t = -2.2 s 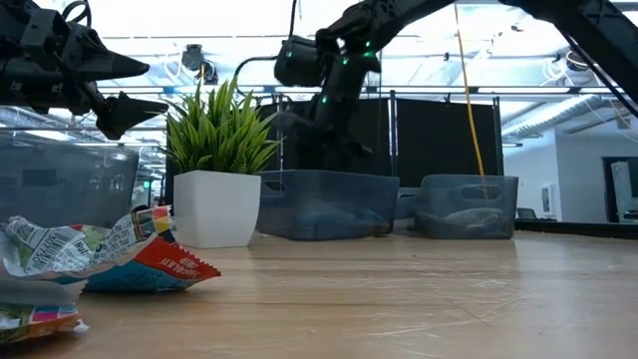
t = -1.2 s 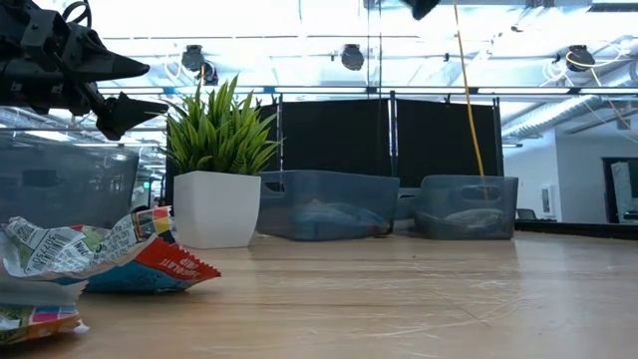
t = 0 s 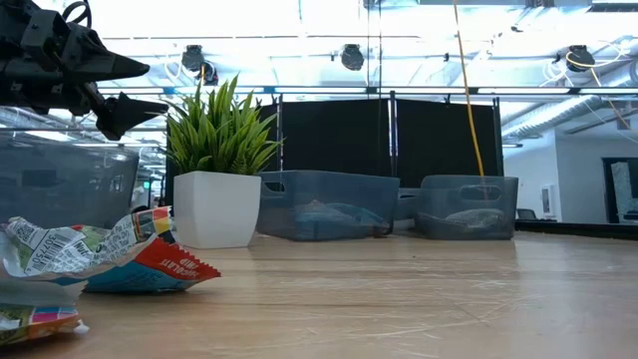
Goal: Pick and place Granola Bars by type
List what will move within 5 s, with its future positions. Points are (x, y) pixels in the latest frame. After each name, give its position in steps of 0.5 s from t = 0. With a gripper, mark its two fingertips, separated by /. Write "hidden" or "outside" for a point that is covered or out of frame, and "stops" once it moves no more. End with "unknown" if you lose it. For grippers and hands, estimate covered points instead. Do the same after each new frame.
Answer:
blue and red granola bar: hidden hidden hidden hidden hidden hidden hidden (343, 41) (317, 16) (310, 5) (302, 0)
robot's left gripper: (167, 106)/(147, 70) (167, 106)/(147, 70) (167, 107)/(147, 70) (167, 107)/(147, 70) (167, 107)/(147, 70) (167, 106)/(147, 70) (167, 106)/(147, 70) (168, 100)/(148, 61) (166, 56)/(140, 11) outside outside
robot's right gripper: outside outside outside outside outside outside (446, 56)/(446, 56) (331, 42)/(331, 42) (313, 20)/(313, 20) outside outside

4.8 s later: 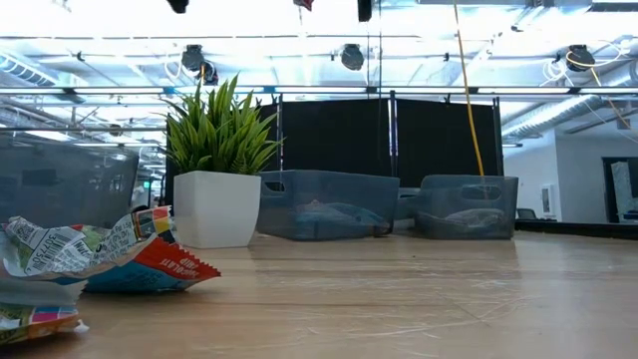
blue and red granola bar: (302, 0) hidden hidden hidden hidden hidden (257, 0) (220, 5) (182, 11) (148, 24) (118, 49)
robot's left gripper: outside outside outside outside outside outside outside outside outside (163, 11)/(160, 10) (128, 63)/(124, 63)

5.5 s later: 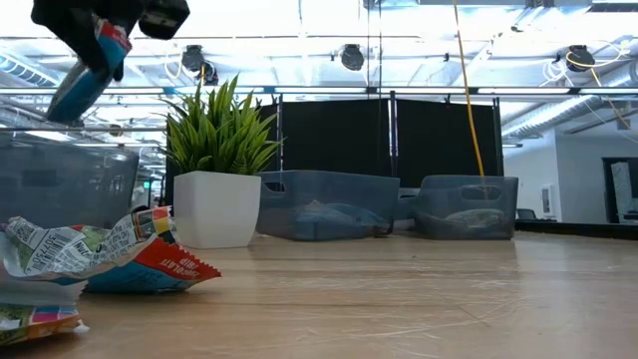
blue and red granola bar: (89, 74) (58, 133) (58, 177) (81, 200) (96, 210) stops
robot's left gripper: (114, 81)/(108, 81) (82, 145)/(76, 145) (85, 186)/(79, 187) (120, 188)/(96, 191) (148, 172)/(100, 175) (148, 126)/(86, 116) (168, 33)/outside outside stops
robot's right gripper: outside outside outside outside outside outside outside outside outside/(536, 26) outside/(601, 137) outside

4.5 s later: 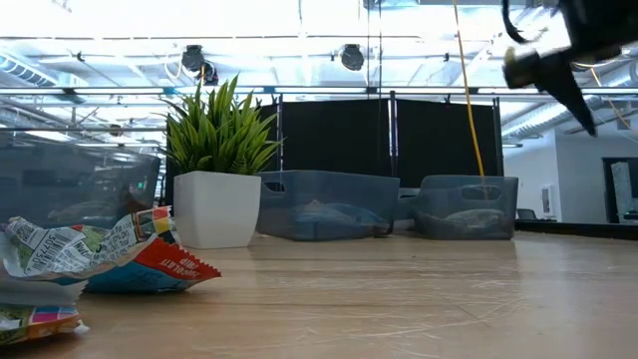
robot's right gripper: outside/(601, 137) outside outside outside outside outside outside (565, 131)/(563, 131) (441, 21)/(441, 21) outside outside

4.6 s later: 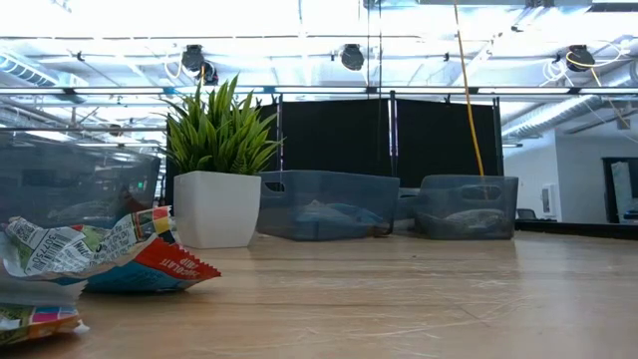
blue and red granola bar: hidden hidden hidden hidden hidden hidden hidden hidden hidden (134, 13) (106, 69)
robot's left gripper: outside outside outside outside outside outside outside outside outside (138, 21)/(135, 19) (91, 109)/(87, 108)

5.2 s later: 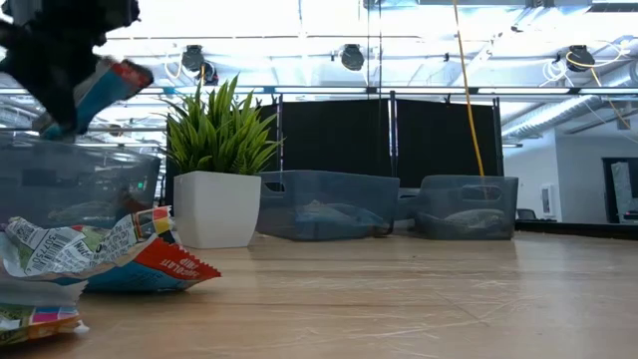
blue and red granola bar: (94, 98) (76, 134) (68, 162) (62, 191) (58, 215) stops
robot's left gripper: (82, 132)/(78, 131) (54, 178)/(49, 177) (49, 205)/(43, 204) (66, 208)/(27, 203) (77, 211)/(11, 200) (109, 174)/(47, 162) (154, 55)/(110, 24) outside outside (189, 79)/(105, 49) (199, 157)/(112, 139)

